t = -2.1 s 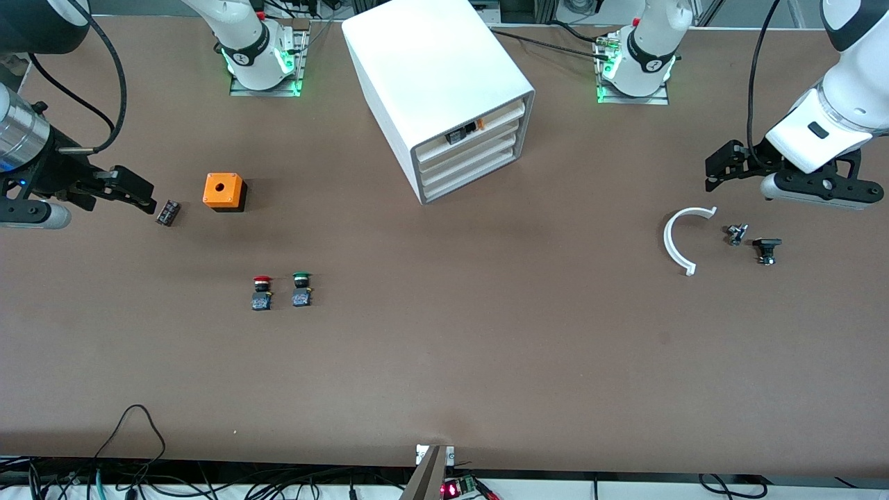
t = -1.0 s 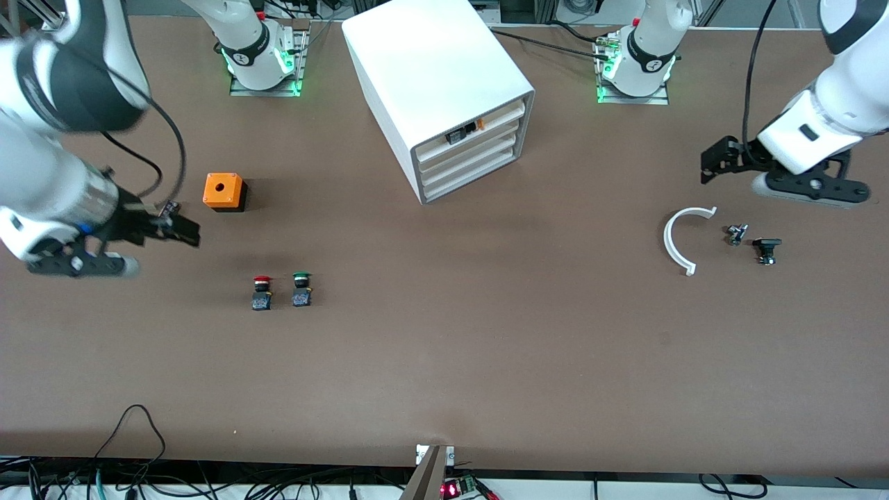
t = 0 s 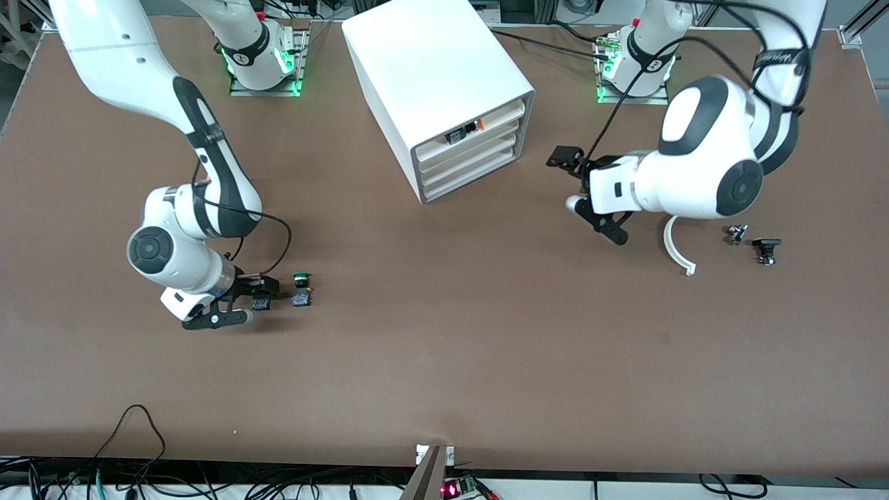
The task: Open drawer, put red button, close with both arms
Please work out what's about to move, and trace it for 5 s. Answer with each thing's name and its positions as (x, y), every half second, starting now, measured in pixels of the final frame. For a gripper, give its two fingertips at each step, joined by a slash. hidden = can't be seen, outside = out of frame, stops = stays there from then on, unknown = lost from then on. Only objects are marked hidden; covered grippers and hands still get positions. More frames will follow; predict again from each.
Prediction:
red push button: (261, 293) (261, 293) (261, 293) (248, 302) (246, 303) (267, 289) (289, 275) (365, 244) (445, 212) (492, 209) (510, 216)
white cabinet drawer: (446, 117) (446, 117) (446, 117) (446, 117) (450, 121) (461, 134) (471, 148) (484, 165) (496, 183) stops
robot's left gripper: (550, 162)/(580, 186) (520, 170)/(538, 197) (502, 155)/(513, 179) (488, 142)/(496, 162) (481, 140)/(484, 151) (482, 145)/(482, 149) (507, 177)/(508, 181) (540, 213)/(542, 217) (550, 210)/(559, 229) (601, 211)/(626, 236) (659, 213)/(702, 235)
robot's right gripper: (233, 298)/(271, 294) (247, 299)/(275, 295) (253, 299)/(270, 297) (244, 310)/(261, 307) (221, 314)/(240, 312) (223, 303)/(243, 303) (277, 278)/(296, 285) (353, 246)/(370, 257) (434, 211)/(449, 224) (488, 207)/(499, 221) (505, 213)/(514, 227)

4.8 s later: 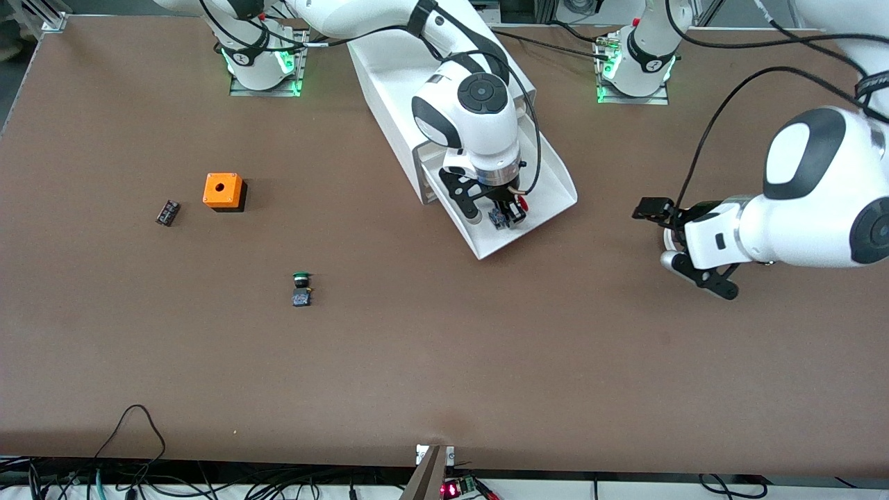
red push button: (508, 212) (513, 221) (513, 221) (513, 221) (513, 221) (513, 221) (513, 221) (513, 221) (508, 218) (491, 197) hidden
white cabinet drawer: (497, 185) (497, 185) (497, 185) (497, 185) (497, 185) (497, 185) (497, 185) (497, 185) (493, 180) (476, 159) (463, 142)
robot's left gripper: (634, 214)/(670, 235) (676, 217)/(726, 240) (684, 226)/(736, 248) (660, 234)/(712, 237) (617, 250)/(665, 243) (578, 267)/(620, 255) (541, 261)/(580, 247) (518, 254)/(554, 241) (512, 247)/(547, 234) (490, 223)/(525, 211) (480, 202)/(515, 190)
robot's right gripper: (501, 210)/(510, 223) (504, 210)/(519, 235) (456, 215)/(489, 241) (358, 242)/(405, 254) (262, 260)/(315, 264) (177, 244)/(231, 249) (132, 216)/(184, 223) (119, 181)/(170, 186) (119, 180)/(170, 184) (109, 181)/(163, 182) (107, 187)/(161, 188)

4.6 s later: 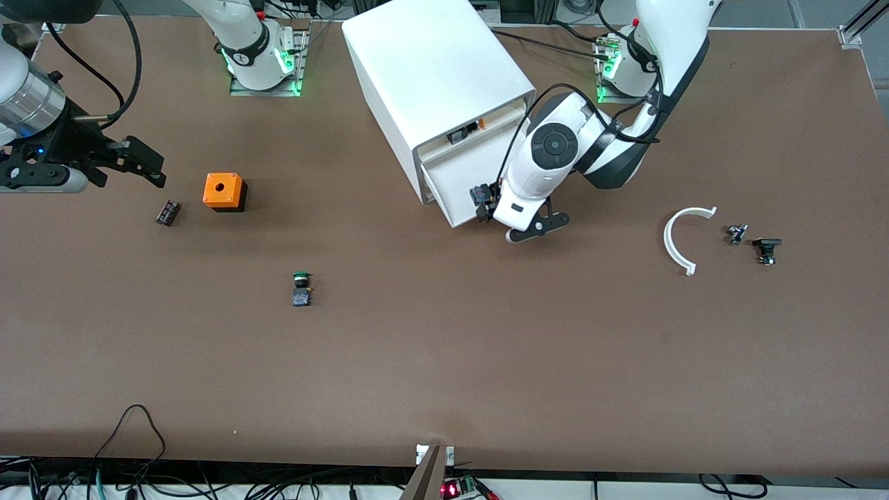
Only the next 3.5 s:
white cabinet drawer: (472, 154) (461, 139) (451, 123) (446, 117) stops
robot's left gripper: (488, 219)/(522, 207) (477, 198)/(512, 186) (466, 183)/(501, 171) (458, 170)/(493, 159) (456, 165)/(491, 154) (456, 168)/(492, 158) (533, 198)/(580, 195) (633, 205)/(688, 213)

